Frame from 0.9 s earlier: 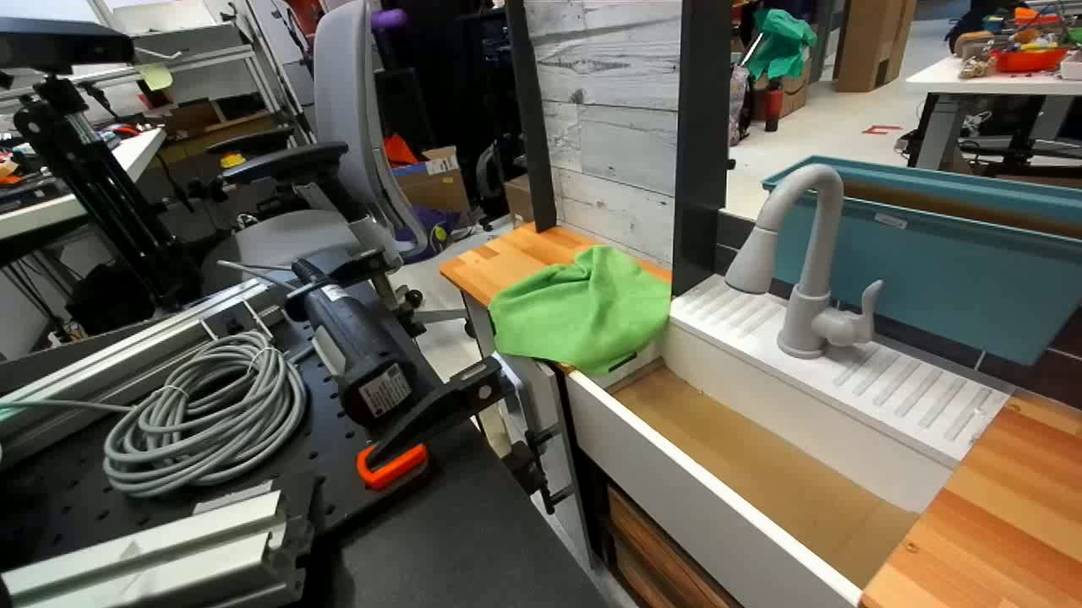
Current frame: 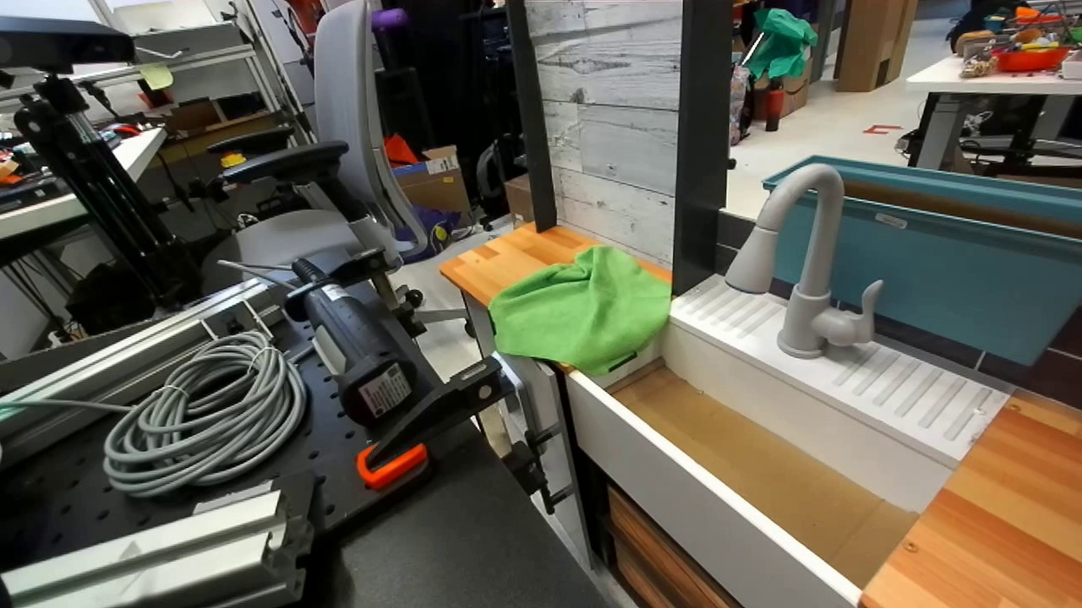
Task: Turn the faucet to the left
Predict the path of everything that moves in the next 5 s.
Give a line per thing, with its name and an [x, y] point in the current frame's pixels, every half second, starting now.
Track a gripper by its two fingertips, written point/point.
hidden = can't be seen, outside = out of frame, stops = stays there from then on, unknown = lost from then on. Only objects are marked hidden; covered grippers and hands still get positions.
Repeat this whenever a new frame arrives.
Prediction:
black robot gripper: outside outside outside [681, 45]/[783, 54] [729, 161]/[824, 194] [735, 190]/[802, 215] [741, 219]/[779, 235] [739, 230]/[759, 242] [727, 220]/[742, 231] [715, 162]/[730, 171] [741, 137]/[771, 130]

